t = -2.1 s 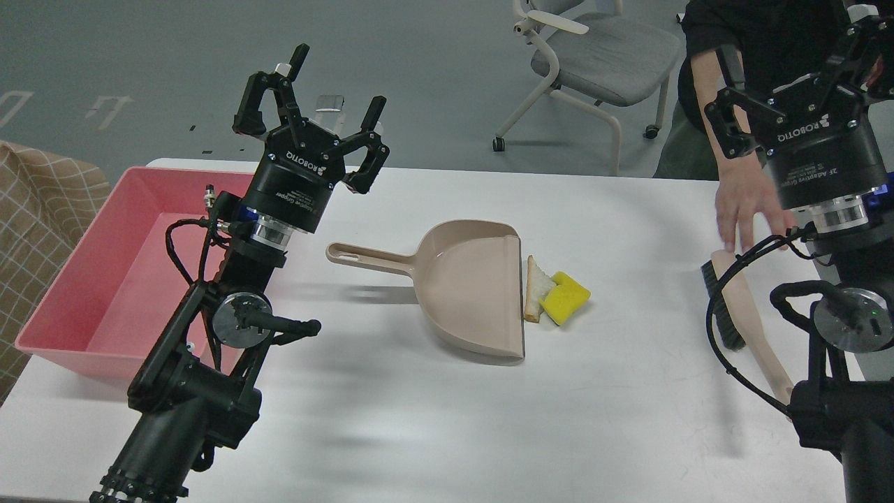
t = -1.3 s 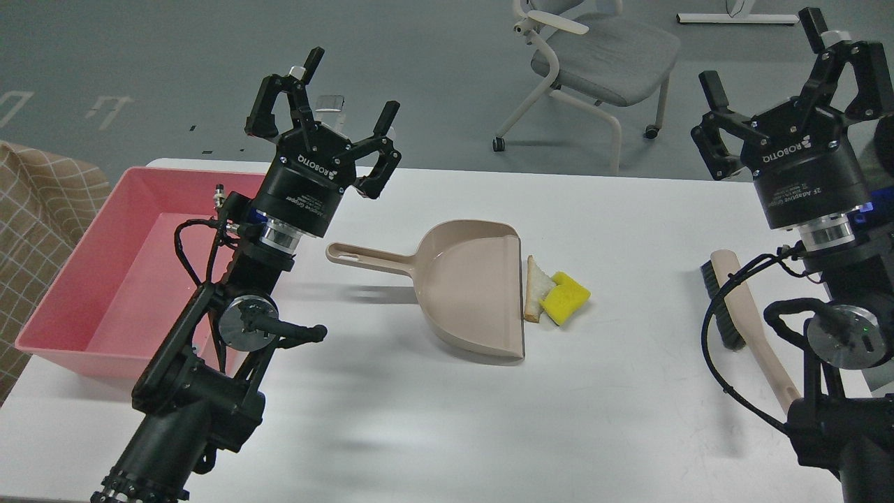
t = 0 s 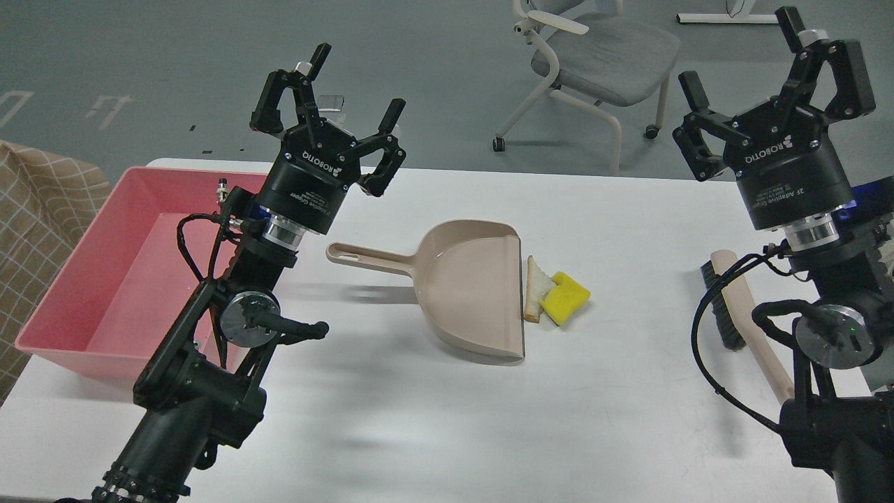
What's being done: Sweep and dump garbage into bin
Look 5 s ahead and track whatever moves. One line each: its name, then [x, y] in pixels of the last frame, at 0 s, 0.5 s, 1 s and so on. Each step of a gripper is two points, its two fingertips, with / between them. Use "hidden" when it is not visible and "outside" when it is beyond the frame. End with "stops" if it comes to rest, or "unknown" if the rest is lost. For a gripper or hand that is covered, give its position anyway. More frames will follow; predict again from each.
robot's left gripper: [329, 45]/[399, 96] [396, 57]/[435, 113] [378, 125]/[375, 170] [335, 212]/[333, 253] [346, 245]/[343, 286] [366, 247]/[366, 290] [370, 234]/[368, 275] [382, 246]/[372, 284] [381, 234]/[370, 270] [382, 233]/[370, 265] [382, 233]/[375, 250]
robot's right gripper: [788, 10]/[693, 69] [785, 18]/[692, 76] [793, 35]/[701, 90] [804, 35]/[711, 89] [821, 42]/[728, 95] [820, 46]/[728, 98] [836, 49]/[743, 101] [835, 51]/[742, 103] [836, 56]/[743, 107] stops

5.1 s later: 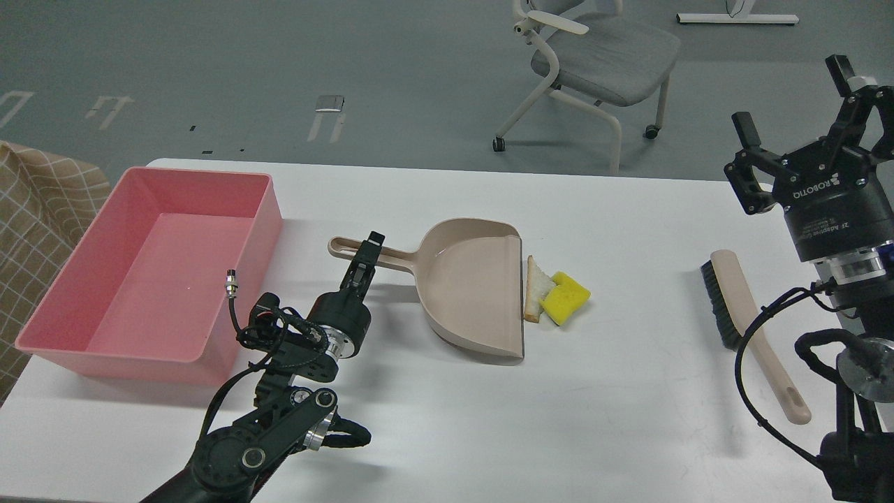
robot's right gripper: [838, 58]/[747, 110] [840, 59]/[749, 111] [871, 58]/[782, 113] outside outside [879, 248]/outside [799, 295]/[860, 299] [762, 333]/[818, 339] [756, 337]/[811, 346] [752, 337]/[807, 347] [746, 342]/[799, 352]

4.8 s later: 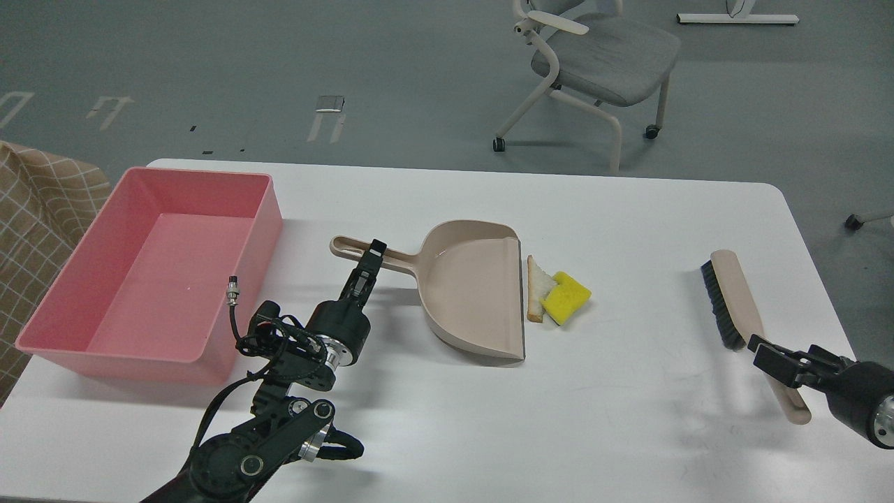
beige hand brush with dark bristles: [745, 323] [745, 323] [745, 323] [743, 323] [741, 324] [729, 317] [699, 298] [655, 301] [610, 310] [540, 273] [559, 204]
yellow sponge piece: [564, 298] [564, 298] [564, 298] [564, 298] [564, 298] [565, 298] [568, 298] [568, 298] [563, 297] [475, 278] [480, 279]
piece of bread: [538, 289] [538, 289] [538, 289] [538, 289] [538, 289] [539, 289] [541, 289] [541, 289] [539, 289] [493, 295] [500, 290]
robot's right gripper: [750, 340]/[803, 350] [743, 345]/[794, 350] [737, 349]/[787, 349] [736, 354]/[780, 354] [745, 358]/[754, 357] [747, 356]/[751, 356] [705, 329]/[708, 329] [661, 336]/[664, 336] [622, 347]/[625, 347] [537, 308]/[540, 309] [559, 239]/[563, 240]

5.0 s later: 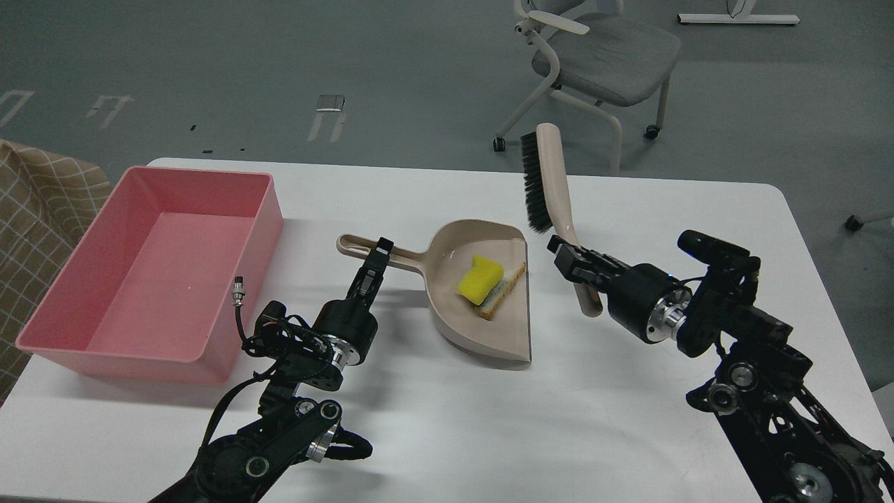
beige dustpan: [467, 284] [464, 272] [459, 241] [421, 201] [367, 165] [321, 170] [268, 166] [201, 171] [148, 167] [94, 184] [72, 191]
beige hand brush with dark bristles: [556, 204] [639, 205] [679, 209] [679, 214] stops
yellow sponge piece: [481, 279] [479, 267] [472, 238] [430, 199] [381, 161] [336, 168] [285, 165] [215, 169] [163, 166] [113, 183] [87, 191]
piece of bread: [500, 291] [498, 278] [494, 246] [455, 206] [407, 168] [364, 176] [311, 173] [244, 177] [194, 175] [144, 195] [114, 208]
robot's left gripper: [388, 244]/[388, 244] [386, 241]/[386, 241] [378, 212]/[378, 212] [334, 182]/[334, 182] [274, 146]/[274, 146] [225, 146]/[225, 146] [166, 143]/[166, 143] [91, 156]/[91, 156] [24, 120]/[24, 120] outside outside
robot's right gripper: [555, 241]/[559, 243] [647, 239]/[651, 241] [673, 248]/[678, 250] stops

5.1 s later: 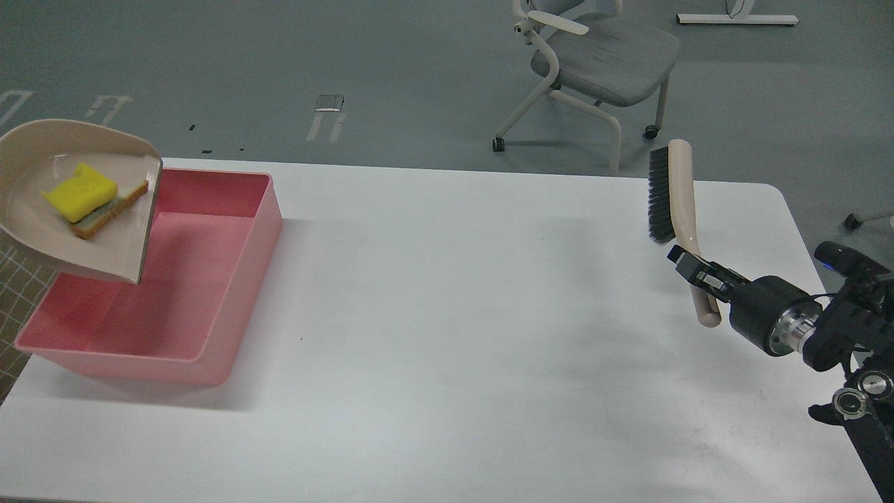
beige dustpan: [67, 193] [65, 200] [68, 177] [97, 120] [234, 146] [340, 186] [447, 225] [461, 254] [461, 269] stops
beige hand brush with dark bristles: [680, 217] [682, 216] [684, 213] [684, 211] [682, 210] [681, 221] [680, 233] [675, 280] [678, 304] stops
yellow sponge piece: [81, 193] [119, 217] [196, 275] [194, 316] stops
piece of bread: [108, 211] [129, 238] [179, 286] [187, 299] stops
robot's left gripper: outside outside outside outside [143, 95]/[143, 95] [294, 141]/[294, 141] [366, 183]/[366, 183] [383, 203]/[383, 203] [387, 223]/[387, 223] stops
robot's right gripper: [674, 252]/[678, 254] [676, 250]/[680, 252] [679, 248]/[683, 250] [679, 246]/[683, 248] [676, 243]/[680, 245] [677, 245]/[681, 247] [676, 268]/[680, 270] [673, 321]/[678, 323] [683, 335]/[688, 337] [681, 342]/[686, 344] [681, 320]/[686, 321]

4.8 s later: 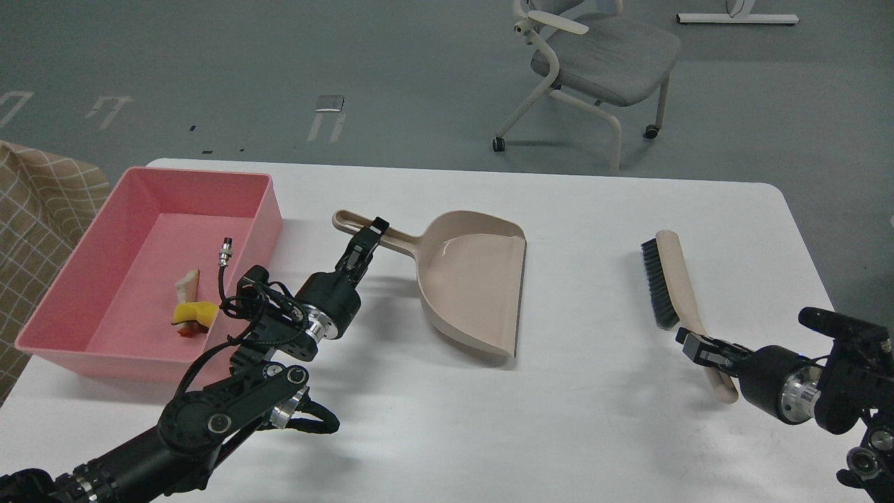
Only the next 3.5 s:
beige hand brush with dark bristles: [679, 303] [680, 296] [677, 316] [683, 317] stops
robot's left gripper: [386, 222]/[383, 228] [389, 220]/[383, 233] [385, 208]/[370, 241] [372, 198]/[358, 231] [349, 189]/[333, 220] [320, 155]/[305, 186] [370, 81]/[368, 123] outside/[448, 44]
robot's right gripper: [681, 336]/[686, 337] [683, 329]/[689, 330] [675, 322]/[720, 335] [688, 299]/[731, 317] [685, 297]/[726, 316] [694, 266]/[733, 287] [787, 116]/[794, 160] [826, 23]/[775, 85]

